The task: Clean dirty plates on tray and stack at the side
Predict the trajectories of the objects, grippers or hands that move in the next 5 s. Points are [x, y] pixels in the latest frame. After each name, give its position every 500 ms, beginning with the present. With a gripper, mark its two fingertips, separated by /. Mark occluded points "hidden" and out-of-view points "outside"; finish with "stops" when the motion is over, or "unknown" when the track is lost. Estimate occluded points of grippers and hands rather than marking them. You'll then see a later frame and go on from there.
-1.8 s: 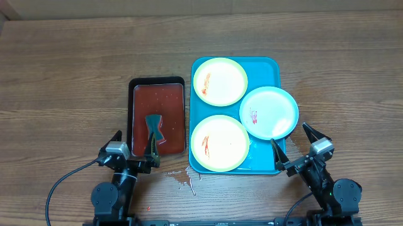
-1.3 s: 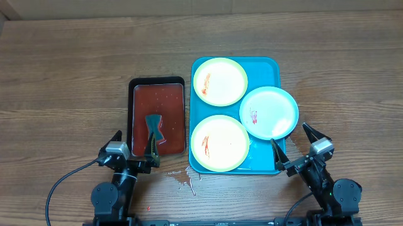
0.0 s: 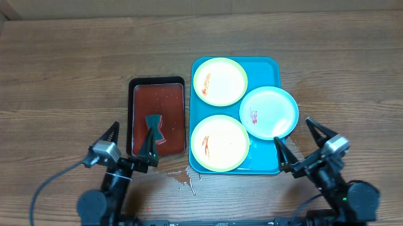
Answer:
yellow plate: [220, 143] [220, 143] [220, 143] [220, 143] [220, 143] [220, 143] [220, 140] [220, 137] stops
green and red sponge: [155, 129] [155, 129] [155, 129] [155, 129] [155, 129] [156, 130] [155, 118] [155, 107] [181, 115] [213, 129] [204, 128]
robot's left gripper: [118, 123]/[151, 128] [125, 104]/[157, 101] [144, 106]/[171, 101] [139, 108]/[163, 104] [143, 128]/[161, 123] [156, 132]/[156, 131] [152, 115]/[153, 115] [151, 103]/[152, 103] [204, 109]/[204, 109] [213, 130]/[213, 130] [207, 127]/[207, 127]
robot's right gripper: [276, 137]/[307, 119] [276, 95]/[305, 90] [243, 130]/[267, 129] [243, 139]/[258, 138] [243, 131]/[258, 131] [246, 139]/[263, 139] [239, 144]/[254, 143] [248, 140]/[248, 140] [250, 136]/[250, 137] stops

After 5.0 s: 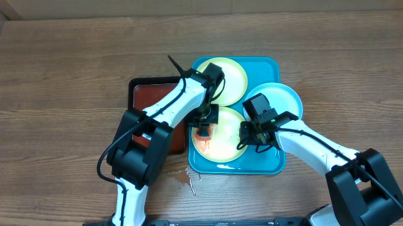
green and red sponge: [204, 128] [222, 139] [205, 131] [214, 122] [224, 132] [210, 128] [216, 125] [221, 130] [207, 137] [208, 139] [209, 140]
robot's left gripper: [207, 127]/[207, 127] [225, 139]/[226, 139] [197, 132]/[197, 132] [210, 122]/[210, 122] [236, 132]/[236, 132] [197, 128]/[197, 128] [219, 115]/[219, 115] [226, 136]/[227, 136] [199, 134]/[199, 134] [224, 142]/[224, 142] [207, 143]/[207, 143]

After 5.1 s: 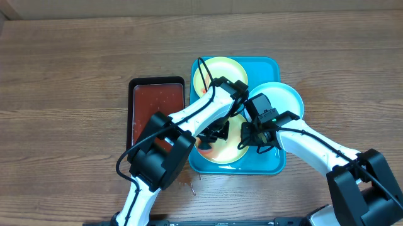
yellow plate: [222, 136] [221, 136] [221, 136] [215, 124] [202, 105] [172, 100] [165, 98] [164, 97] stops
green and red sponge: [209, 141] [189, 117] [167, 116] [157, 126] [159, 130] [159, 130] hidden hidden hidden hidden hidden
robot's left gripper: [203, 141]/[203, 141] [196, 123]/[196, 123] [155, 106]/[155, 106] [147, 124]/[167, 119] [122, 96]/[153, 82] [112, 103]/[144, 87] [108, 105]/[140, 89] stops
robot's right gripper: [250, 138]/[251, 138] [251, 138]/[251, 138] [251, 138]/[251, 138] [255, 138]/[255, 138] [229, 90]/[229, 89] [203, 92]/[203, 92] [194, 97]/[194, 97] stops

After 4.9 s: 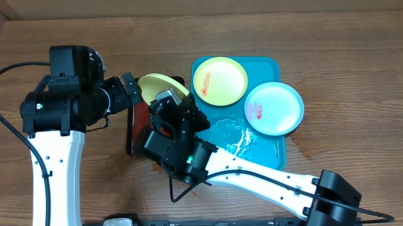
yellow plate: [164, 96] [184, 86] [293, 68] [336, 103] [328, 111] stops
light blue plate: [274, 109] [274, 109] [274, 109] [274, 109] [274, 109] [274, 109] [274, 109] [273, 112] [244, 133] [234, 136] [232, 137]
robot's left gripper: [108, 105]/[140, 89] [108, 105]/[140, 89] [108, 105]/[140, 89] [108, 105]/[140, 89] [108, 105]/[140, 89] [108, 105]/[140, 89] [108, 105]/[140, 89] [108, 105]/[140, 89] [112, 103]/[144, 89] [132, 115]/[158, 109] [159, 134]/[161, 134]
robot's right gripper: [195, 97]/[195, 97] [214, 91]/[214, 91] [329, 77]/[329, 77] [350, 130]/[350, 131] [318, 116]/[329, 127] [300, 108]/[310, 112] [301, 113]/[305, 115] [300, 123]/[300, 123] [271, 141]/[271, 141] [264, 136]/[271, 137] [264, 132]/[274, 134]

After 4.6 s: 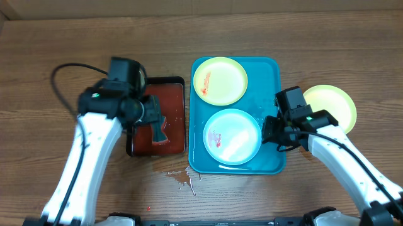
green and red sponge: [159, 130] [159, 131] [159, 131] [159, 132] [156, 114] [153, 104] [175, 111] [214, 120] [220, 126] [216, 127] [223, 135]
robot's left gripper: [139, 119]/[158, 114] [161, 134]/[161, 134] [153, 133]/[166, 131] [159, 133]/[159, 133] [155, 112]/[156, 112] [152, 105]/[153, 105] [156, 105]/[156, 105] [216, 110]/[216, 110] [221, 128]/[221, 128] [212, 126]/[212, 126] [233, 137]/[233, 137]
robot's right gripper: [265, 133]/[272, 134] [264, 132]/[274, 134] [278, 129]/[293, 133] [273, 131]/[288, 135] [268, 129]/[281, 132] [258, 134]/[268, 135] [258, 137]/[258, 137] stops

